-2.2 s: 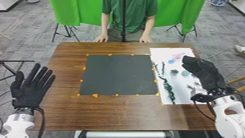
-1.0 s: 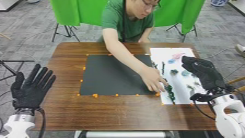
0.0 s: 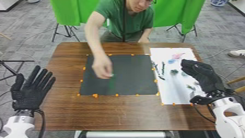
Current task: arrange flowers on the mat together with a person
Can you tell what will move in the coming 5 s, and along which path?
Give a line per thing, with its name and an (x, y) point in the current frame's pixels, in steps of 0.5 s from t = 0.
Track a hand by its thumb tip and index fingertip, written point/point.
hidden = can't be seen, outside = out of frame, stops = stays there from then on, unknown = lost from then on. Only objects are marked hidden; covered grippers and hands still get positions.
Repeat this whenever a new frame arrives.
leafy green sprig: (112, 82) (98, 83) (95, 84) (95, 84) (97, 84) (99, 84) stops
thin branched stem with buds: (200, 90) (200, 90) (200, 90) (200, 90) (200, 90) (200, 90) (200, 90) (200, 90) (200, 90) (198, 89) (179, 81)
left black-gloved robot hand: (20, 74)/(38, 67) (20, 75)/(38, 67) (20, 76)/(38, 68) (19, 76)/(37, 68) (18, 76)/(36, 68) (14, 76)/(33, 68) (11, 77)/(30, 69) (13, 77)/(32, 70) (15, 78)/(33, 70) (16, 78)/(34, 71) (19, 79)/(36, 71)
right black-gloved robot hand: (182, 69)/(182, 61) (184, 70)/(184, 61) (183, 70)/(184, 62) (196, 71)/(194, 62) (206, 71)/(202, 63) (210, 72)/(205, 64) (210, 76)/(210, 70) (210, 86)/(219, 82) (200, 93)/(210, 89) (201, 93)/(207, 90) (182, 85)/(187, 82)
human hand on the left: (111, 74)/(110, 77) (98, 76)/(96, 79) (100, 72)/(95, 75) (105, 69)/(99, 74) (108, 70)/(102, 75) (112, 55)/(108, 59) (116, 27)/(116, 31) (115, 27)/(115, 31) stops

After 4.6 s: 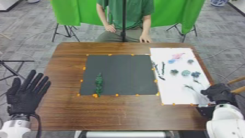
thin branched stem with buds: (198, 89) (174, 79) (149, 71) (124, 74) (117, 80) (116, 82) (116, 82) stops
left black-gloved robot hand: (17, 79)/(34, 71) (20, 79)/(37, 71) (23, 78)/(40, 71) (26, 77)/(42, 71) (29, 76)/(45, 70) (27, 77)/(43, 71) (28, 77)/(44, 71) (29, 77)/(44, 71) (29, 79)/(44, 72) stops
right black-gloved robot hand: (201, 92)/(206, 90) (177, 83)/(182, 80) (153, 75)/(158, 72) (130, 76)/(134, 73) (119, 82)/(124, 78) (122, 82)/(128, 78) (121, 84)/(127, 80) (117, 88)/(124, 83) (124, 84)/(131, 80) (119, 87)/(126, 82) (114, 90)/(122, 85)

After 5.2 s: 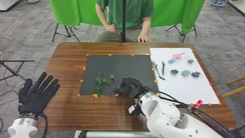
dark forked sprig: (159, 71) (159, 71) (159, 71) (159, 71) (159, 71) (159, 71) (160, 70) (150, 76) (140, 81) (136, 84) (136, 84)
left black-gloved robot hand: (29, 79)/(44, 73) (29, 80)/(44, 73) (27, 80)/(42, 74) (23, 81)/(39, 75) (21, 81)/(38, 75) (21, 82)/(38, 76) (22, 82)/(38, 75) (22, 82)/(38, 76) (22, 83)/(37, 76) (20, 83)/(37, 76) (21, 78)/(38, 71)
right black-gloved robot hand: (113, 91)/(121, 85) (111, 92)/(119, 87) (124, 79)/(129, 83) (146, 61)/(148, 54) (160, 59)/(162, 51) (162, 61)/(163, 54) (160, 62)/(162, 54) (161, 63)/(161, 55) (161, 65)/(161, 57) (163, 66)/(161, 58) (165, 69)/(161, 59)
human hand on the left: (114, 27)/(115, 31) (114, 27)/(115, 31) (114, 27)/(115, 31) (116, 26)/(116, 31) (102, 27)/(100, 31) (126, 51)/(124, 57) (159, 68)/(158, 71) (149, 73)/(148, 76) (139, 78)/(138, 81) (125, 60)/(123, 64) (111, 31)/(109, 35)
human hand on the right: (138, 41)/(142, 42) (138, 41)/(142, 42) (131, 42)/(134, 44) outside outside outside outside outside outside outside outside

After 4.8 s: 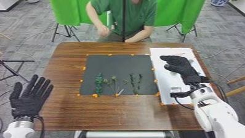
grey-green succulent flower: (174, 72) (174, 72) (174, 72) (173, 73) (163, 70) (130, 66) (100, 72) (91, 81) (91, 84) stops
left black-gloved robot hand: (18, 83)/(36, 76) (25, 72)/(42, 65) (27, 69)/(44, 62) (26, 71)/(42, 64) (24, 73)/(40, 66) (24, 76)/(40, 68) (28, 75)/(43, 68) (30, 74)/(45, 68) (30, 74)/(46, 68) (28, 75)/(44, 69) (25, 77)/(41, 70)
right black-gloved robot hand: (165, 67)/(160, 58) (164, 73)/(162, 62) (167, 75)/(166, 63) (171, 76)/(168, 68) (161, 73)/(159, 68) (130, 69)/(127, 64) (102, 74)/(97, 70) (93, 83)/(86, 78) (93, 86)/(87, 80) (98, 78)/(95, 70) (106, 66)/(106, 54)
human hand on the left: (109, 32)/(106, 35) (114, 29)/(114, 33) (116, 28)/(116, 33) stops

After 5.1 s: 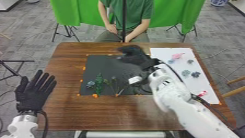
pale teal succulent flower: (186, 73) hidden (186, 73) (186, 73) (185, 73) (130, 69) (100, 68) (98, 69) stops
left black-gloved robot hand: (24, 77)/(40, 71) (21, 79)/(37, 72) (20, 80)/(36, 72) (20, 80)/(36, 73) (20, 80)/(36, 73) (20, 81)/(36, 73) stops
right black-gloved robot hand: (118, 59)/(117, 49) (169, 50)/(166, 43) (175, 60)/(172, 52) (178, 62)/(176, 53) (176, 64)/(174, 55) (176, 65)/(174, 57) (176, 67)/(175, 59) (164, 68)/(167, 58) (169, 60)/(171, 51) (181, 69)/(181, 58) (187, 74)/(186, 65)
human hand on the left: (116, 27)/(116, 33) (116, 27)/(115, 32) (98, 29)/(96, 33) (160, 57)/(161, 62) (181, 70)/(180, 74) (130, 67)/(128, 70) (102, 61)/(100, 66) (109, 40)/(109, 45) (114, 26)/(114, 32) (117, 26)/(118, 31) (117, 26)/(117, 31)

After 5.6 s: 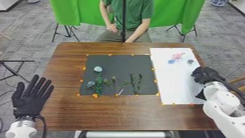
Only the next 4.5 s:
purple-blue succulent flower: (195, 74) (189, 75) (155, 70) (119, 71) (109, 76) (113, 79) stops
left black-gloved robot hand: (21, 82)/(36, 76) (21, 82)/(37, 76) (23, 81)/(39, 75) (25, 81)/(41, 74) (27, 80)/(42, 74) (27, 80)/(42, 74) (26, 80)/(42, 74) (24, 81)/(39, 74) (22, 82)/(38, 76) (18, 79)/(35, 72)
right black-gloved robot hand: (195, 80)/(193, 73) (191, 79)/(190, 74) (158, 73)/(156, 68) (124, 72)/(121, 67) (112, 77)/(108, 70) (114, 80)/(111, 70) (119, 75)/(116, 64) (133, 52)/(131, 44) (156, 57)/(154, 49) (170, 54)/(170, 45)
human hand on the left: (116, 26)/(117, 31) (116, 26)/(117, 31) (116, 26)/(117, 31) (116, 26)/(117, 31) (116, 26)/(117, 31) (116, 26)/(117, 31) (116, 26)/(117, 31) (116, 26)/(117, 31) (117, 26)/(118, 31) (91, 28)/(88, 33)

